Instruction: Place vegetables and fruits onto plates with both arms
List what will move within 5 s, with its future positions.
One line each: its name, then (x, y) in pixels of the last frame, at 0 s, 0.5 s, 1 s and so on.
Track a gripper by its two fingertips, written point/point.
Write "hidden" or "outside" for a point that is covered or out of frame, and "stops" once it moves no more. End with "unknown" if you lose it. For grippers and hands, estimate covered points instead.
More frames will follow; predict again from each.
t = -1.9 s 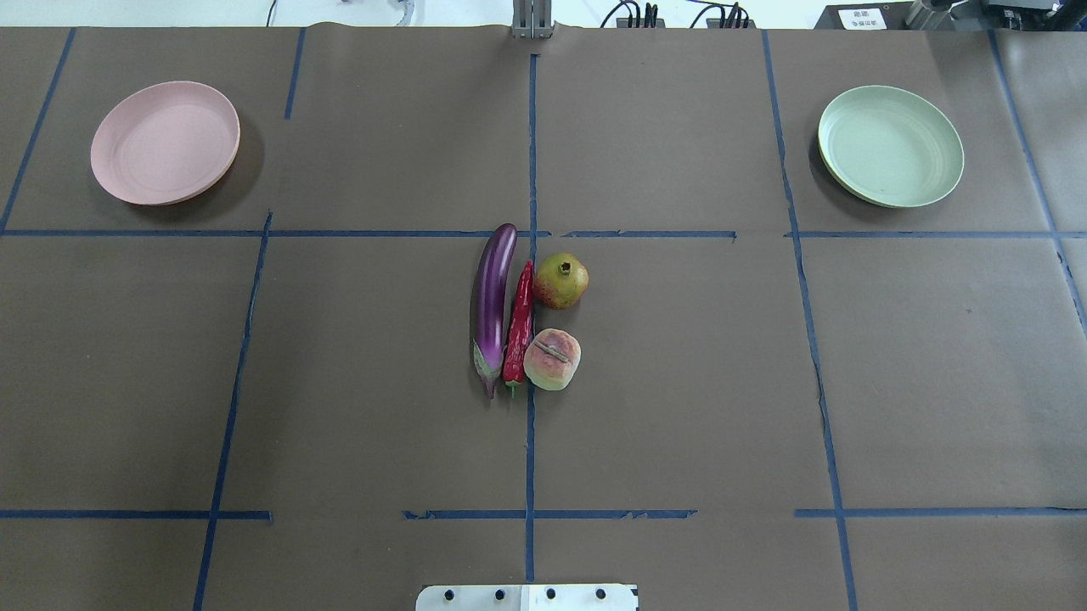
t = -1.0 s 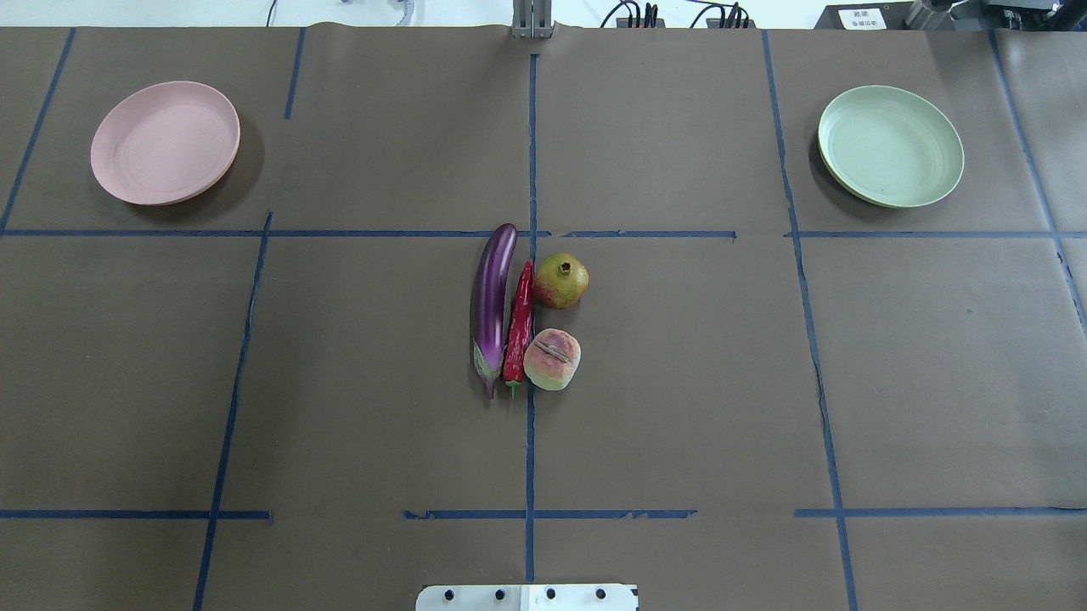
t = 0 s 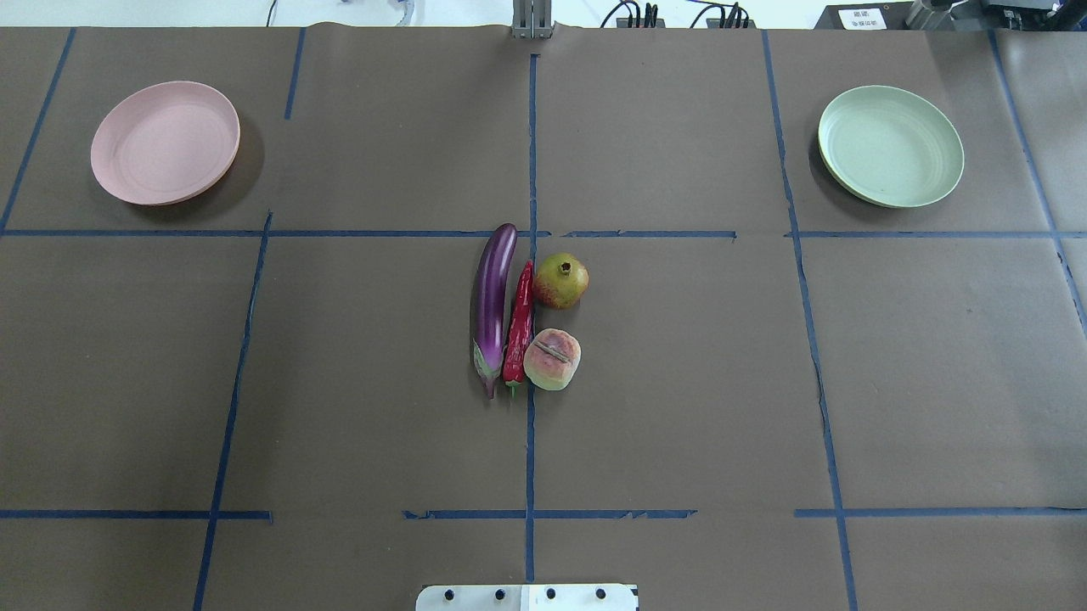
green-red pomegranate: (560, 280) (560, 280) (560, 280) (560, 280) (560, 280) (560, 280) (560, 280) (560, 280) (563, 280) (569, 268) (662, 215)
robot's right gripper: outside (1063, 258)/outside (882, 216)/(937, 218) (678, 231)/(742, 237) (571, 226)/(637, 229) (539, 239)/(603, 243) (535, 261)/(597, 263) (530, 269)/(591, 270) (529, 285)/(589, 286) (538, 274)/(592, 275) (612, 249)/(667, 252)

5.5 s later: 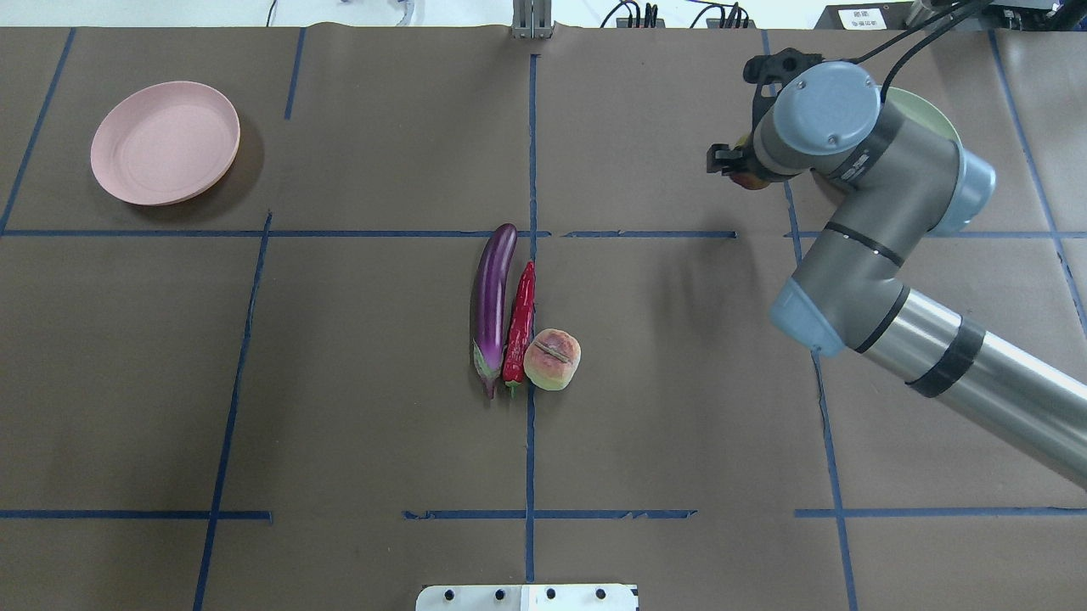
green-red pomegranate: (754, 163) (897, 114) (955, 129) (946, 141) stops
purple eggplant: (493, 307) (493, 307) (493, 307) (492, 307) (491, 306) (489, 306) (472, 259) (328, 155) (237, 131) (166, 132) (133, 132)
robot's left gripper: outside (10, 258)/(63, 263) (276, 278)/(335, 281) (409, 313)/(470, 315) (452, 317)/(505, 320) (467, 316)/(506, 319) (463, 281)/(482, 281) (326, 172)/(345, 169) (179, 135)/(199, 134) (125, 139)/(147, 139) (105, 128)/(169, 127)
robot's right gripper: (732, 166)/(788, 165) (873, 119)/(933, 110) (930, 137)/(989, 125) (915, 135)/(981, 120) (903, 130)/(969, 115) (903, 130)/(969, 114) (876, 121)/(942, 109) (769, 150)/(833, 161) (639, 263)/(704, 282) (591, 319)/(657, 337) (561, 346)/(626, 364)

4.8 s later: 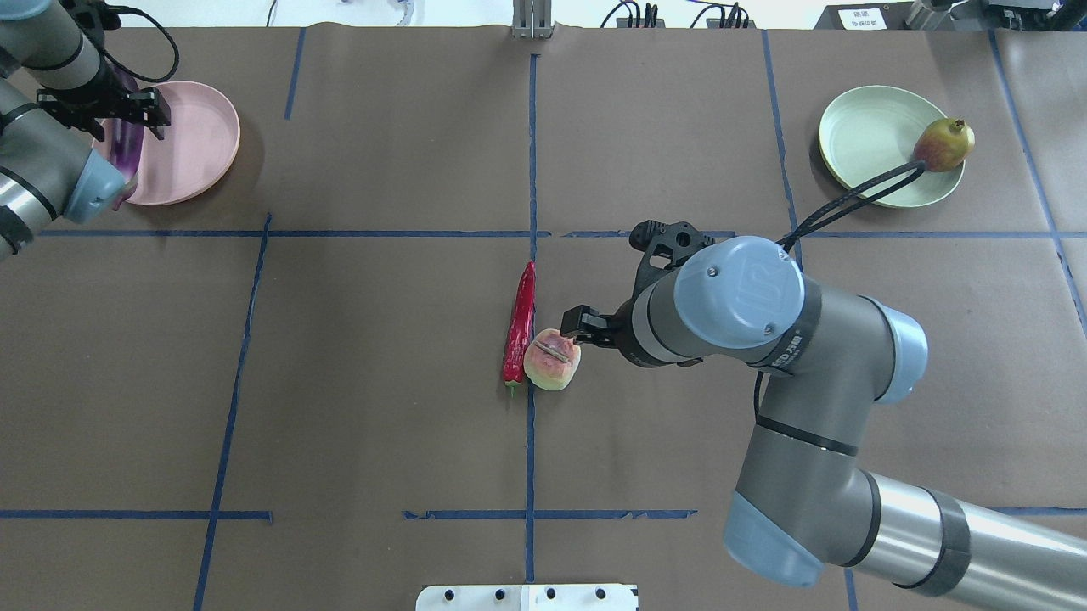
pale pink peach: (552, 358) (552, 358) (552, 358) (552, 358) (552, 358) (595, 328) (709, 246) (822, 164) (884, 122) (884, 116) (879, 106)
robot's left gripper: (109, 136)/(158, 136) (109, 123)/(174, 122) (114, 117)/(179, 116) (115, 115)/(180, 113) (120, 111)/(184, 109) (144, 113)/(207, 107) (287, 186)/(346, 176) (407, 259)/(468, 257) (457, 318)/(518, 323) (484, 342)/(543, 351) (501, 347)/(540, 353)
robot's right gripper: (578, 337)/(644, 353) (543, 346)/(606, 367) (524, 340)/(585, 364) (523, 340)/(583, 364) (525, 346)/(583, 368) (557, 332)/(602, 349) (706, 214)/(754, 221) (827, 136)/(875, 138) (864, 120)/(911, 120) stops

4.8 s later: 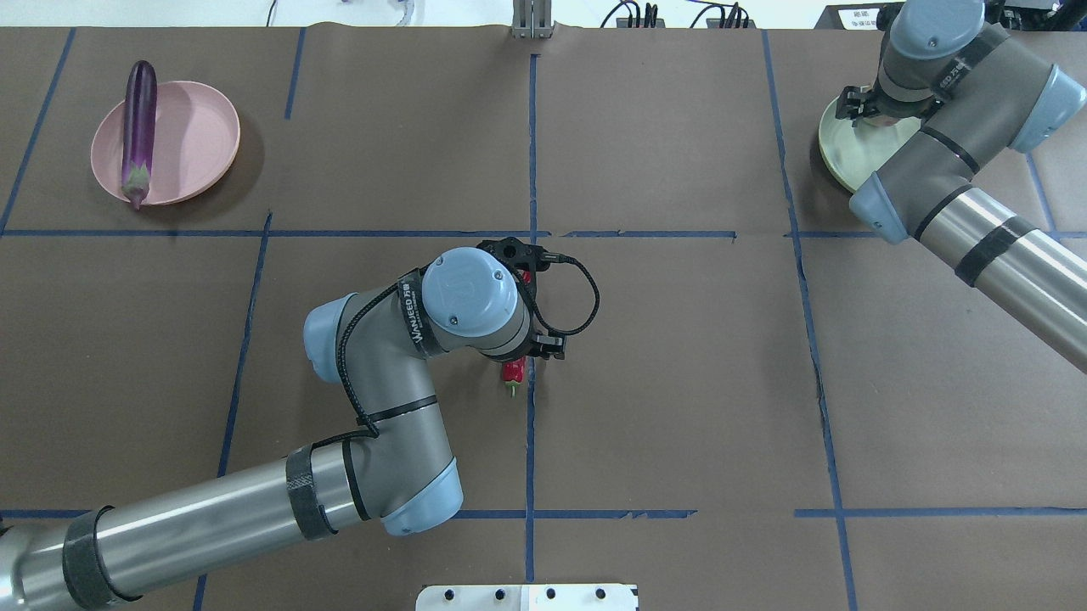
red chili pepper: (518, 328) (502, 285) (406, 208) (231, 126) (173, 122) (180, 129) (186, 136) stops
robot's left gripper: (494, 346)/(547, 354) (507, 336)/(527, 338) (399, 225)/(419, 226) (218, 149)/(237, 148) (165, 145)/(189, 143) (148, 151)/(207, 145) (89, 173)/(150, 168) outside outside outside outside
robot's right gripper: (856, 121)/(919, 121) (854, 120)/(918, 120) (853, 98)/(918, 101) (894, 102)/(958, 113) (899, 106)/(964, 117) (921, 125)/(986, 136) (1048, 146)/outside outside outside outside outside

